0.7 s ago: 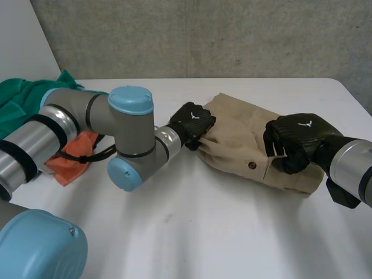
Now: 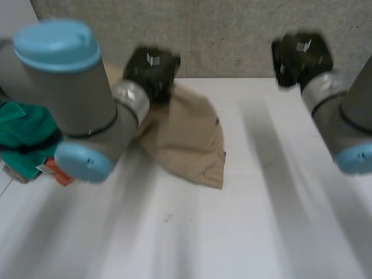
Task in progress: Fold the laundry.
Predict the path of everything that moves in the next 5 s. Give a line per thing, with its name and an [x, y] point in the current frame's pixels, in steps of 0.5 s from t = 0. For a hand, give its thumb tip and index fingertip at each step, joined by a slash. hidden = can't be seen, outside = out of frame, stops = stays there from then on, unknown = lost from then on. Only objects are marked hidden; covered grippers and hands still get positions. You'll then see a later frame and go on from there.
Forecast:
khaki shorts: [170, 129] [165, 138] [160, 147] [166, 124] [178, 117] [187, 155] [185, 152] [185, 148] [189, 140] [194, 132] [193, 148]
left robot hand: [166, 99]/[174, 74] [144, 122]/[151, 99] [122, 146]/[127, 123] [125, 128]/[130, 107] [131, 122]/[142, 93] [119, 165]/[139, 120] [118, 166]/[132, 136] [120, 166]/[129, 147] [130, 156]/[138, 138] [139, 147]/[147, 130] [124, 171]/[137, 140]
right robot hand: [284, 85]/[279, 71] [249, 109]/[244, 94] [213, 134]/[208, 117] [223, 119]/[217, 103] [253, 118]/[240, 92] [264, 163]/[242, 121] [261, 161]/[244, 135] [258, 160]/[246, 147] [258, 159]/[247, 145] [258, 158]/[247, 143] [271, 177]/[254, 138]

